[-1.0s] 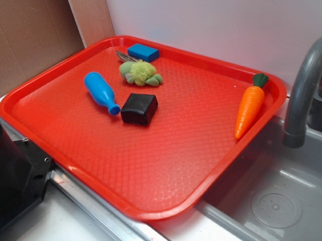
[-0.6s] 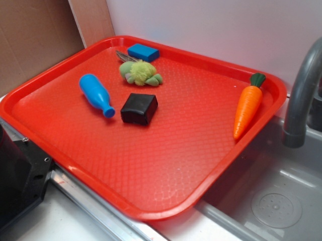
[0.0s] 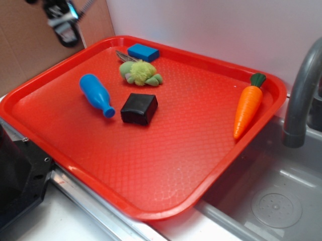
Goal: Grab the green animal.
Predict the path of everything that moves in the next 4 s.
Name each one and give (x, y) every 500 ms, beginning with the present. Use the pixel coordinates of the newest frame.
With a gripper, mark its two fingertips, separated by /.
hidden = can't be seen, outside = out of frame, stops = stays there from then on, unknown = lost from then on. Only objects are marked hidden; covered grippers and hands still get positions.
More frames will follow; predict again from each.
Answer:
green plush animal: (140, 73) (140, 73) (150, 73) (152, 75) (152, 76) (152, 76) (152, 76) (149, 71) (145, 64)
blue toy bottle: (96, 94) (97, 94) (99, 94) (70, 99) (53, 75) (54, 74) stops
robot's right gripper: (70, 21)/(73, 37) (114, 48)/(113, 67) (139, 72)/(137, 89) (128, 70)/(129, 79) (50, 23)/(55, 27) (96, 27)/(97, 40) (138, 46)/(128, 71) (162, 64)/(150, 87) (147, 74)/(142, 91)

